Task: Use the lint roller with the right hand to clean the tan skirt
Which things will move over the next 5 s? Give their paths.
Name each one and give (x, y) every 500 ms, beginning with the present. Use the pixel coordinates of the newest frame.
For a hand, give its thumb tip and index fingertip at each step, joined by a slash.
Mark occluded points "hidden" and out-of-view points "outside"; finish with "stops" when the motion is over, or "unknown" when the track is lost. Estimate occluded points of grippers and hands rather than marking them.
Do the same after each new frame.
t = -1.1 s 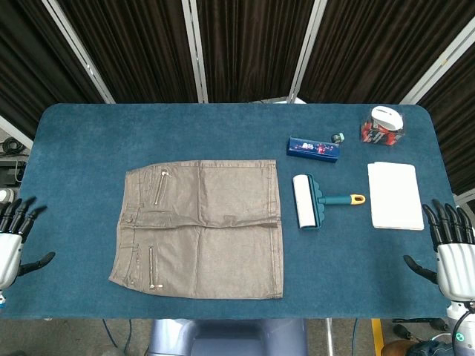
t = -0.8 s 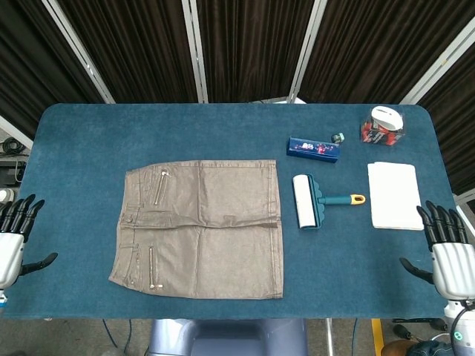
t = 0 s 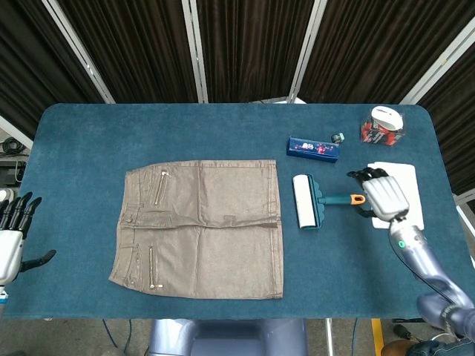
teal lint roller: (318, 201) (318, 201) (318, 201) (318, 199) (314, 197) (289, 199) (251, 205) (239, 212) (265, 192) (261, 196) (238, 217)
left robot hand: (56, 251)/(42, 198) (55, 248)/(41, 196) (53, 248)/(39, 195) (54, 247)/(39, 195) (55, 248)/(41, 196) (55, 248)/(40, 195) (48, 247)/(31, 194) stops
right robot hand: (355, 208)/(347, 174) (330, 211)/(322, 182) (327, 208)/(318, 185) (328, 205)/(321, 184) (326, 203)/(318, 183) (301, 201)/(290, 184) (258, 202)/(247, 190) (252, 198)/(239, 193) (273, 184)/(261, 177) (269, 188)/(257, 181) (245, 207)/(233, 202)

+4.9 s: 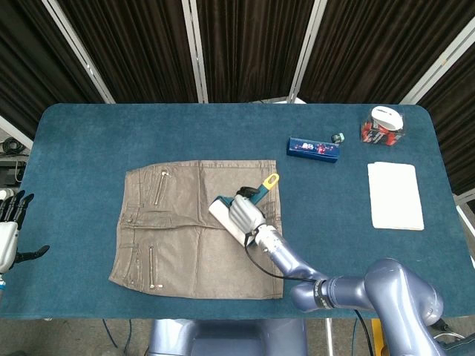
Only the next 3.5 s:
teal lint roller: (239, 215) (233, 225) (256, 203) (268, 197) (244, 225) (235, 238) (273, 200) (313, 191)
right robot hand: (246, 205)/(235, 200) (241, 215)/(228, 210) (264, 195)/(252, 190) (275, 189)/(264, 184) (254, 216)/(241, 212) (245, 229)/(231, 225) (281, 191)/(269, 186) (324, 183)/(312, 177)

